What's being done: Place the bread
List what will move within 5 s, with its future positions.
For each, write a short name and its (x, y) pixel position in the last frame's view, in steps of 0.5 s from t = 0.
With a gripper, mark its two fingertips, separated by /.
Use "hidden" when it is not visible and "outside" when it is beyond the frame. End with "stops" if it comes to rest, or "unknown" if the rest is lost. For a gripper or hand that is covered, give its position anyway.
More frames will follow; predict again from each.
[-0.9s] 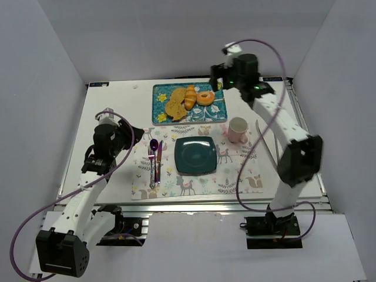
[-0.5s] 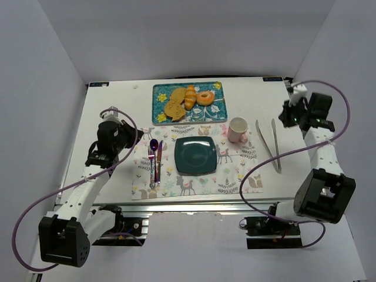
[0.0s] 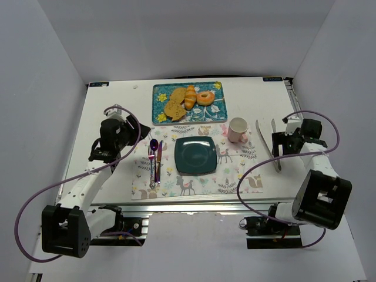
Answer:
metal tongs: (271, 146) (271, 145) (272, 128) (250, 99) (228, 89) (223, 90) (219, 96) (218, 98) stops
robot's right gripper: (273, 153)/(291, 151) (266, 150)/(281, 149) (273, 144)/(273, 144) (261, 104)/(263, 103) (226, 98)/(229, 95) (221, 96)/(225, 92) (220, 102)/(224, 96) (219, 103)/(223, 96) (223, 106)/(226, 98) (223, 108)/(225, 99) (222, 108)/(224, 101)

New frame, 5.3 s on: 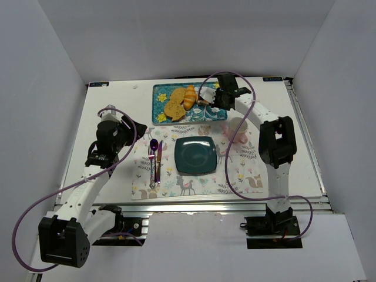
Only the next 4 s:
bagel: (204, 98) (201, 107) (194, 132) (192, 158) stops
metal tongs: (217, 100) (217, 109) (214, 134) (212, 159) (212, 156) (241, 125) (272, 121) (273, 140) (271, 142)
robot's left gripper: (138, 130)/(145, 126) (138, 130)/(146, 126) (138, 130)/(146, 125) (138, 130)/(146, 125) (138, 131)/(145, 127) (142, 129)/(143, 128) (144, 130)/(149, 128) (157, 138)/(162, 136) (163, 138)/(168, 137)
robot's right gripper: (223, 106)/(224, 102) (225, 105)/(227, 101) (221, 143)/(222, 138) (222, 162)/(222, 156) (221, 162)/(222, 152) (233, 118)/(233, 117) (267, 139)/(268, 139) (265, 145)/(279, 145) (260, 108)/(278, 102)

